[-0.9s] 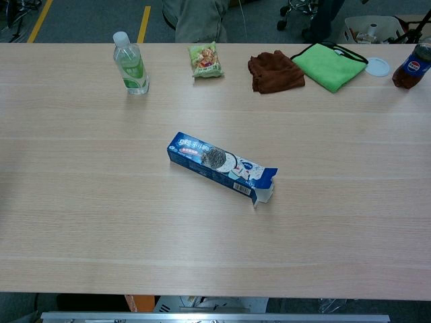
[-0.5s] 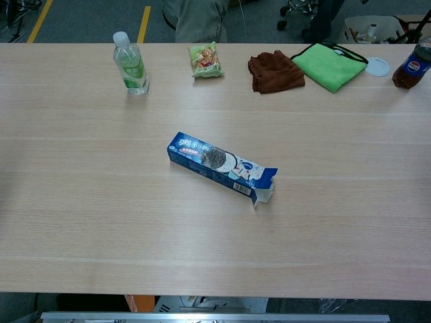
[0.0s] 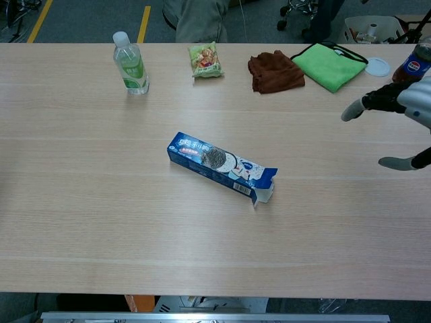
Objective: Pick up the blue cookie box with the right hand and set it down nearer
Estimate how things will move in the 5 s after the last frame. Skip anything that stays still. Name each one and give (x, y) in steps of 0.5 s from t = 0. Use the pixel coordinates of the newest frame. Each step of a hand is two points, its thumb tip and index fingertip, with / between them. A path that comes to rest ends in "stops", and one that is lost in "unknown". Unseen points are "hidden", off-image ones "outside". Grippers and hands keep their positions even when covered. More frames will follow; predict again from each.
blue cookie box: (221, 167) (221, 167) (222, 165) (225, 156) (230, 144) (230, 144) (230, 144) (232, 142) (230, 130) (218, 115) (195, 121)
dark blue cookie packet: hidden hidden hidden hidden hidden hidden hidden hidden hidden (292, 144) (306, 146)
five-fingered robot hand: (380, 161)/(343, 118) (284, 201)/(243, 172) (256, 212)/(218, 191) (270, 191)/(237, 168) (270, 161)/(237, 131) (250, 161)/(210, 116) (231, 161)/(196, 120) (224, 159)/(198, 129) (222, 141)/(202, 104) (211, 124)/(192, 80) (188, 132)/(169, 90)

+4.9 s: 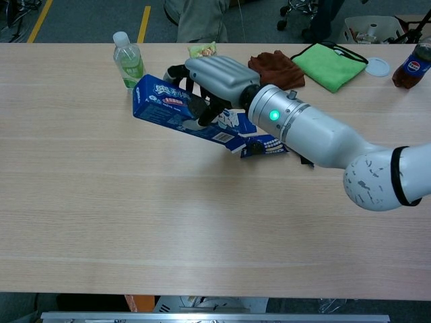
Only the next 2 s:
blue cookie box: (191, 114) (211, 151) (216, 177) (215, 184) (215, 184)
dark blue cookie packet: (304, 147) (310, 142) (314, 138) stops
dark blue cookie packet: (264, 145) (275, 145) (280, 146) stops
five-fingered robot hand: (184, 124)/(166, 81) (204, 163)/(181, 127) (215, 172)/(182, 132) (268, 133)/(235, 79) outside

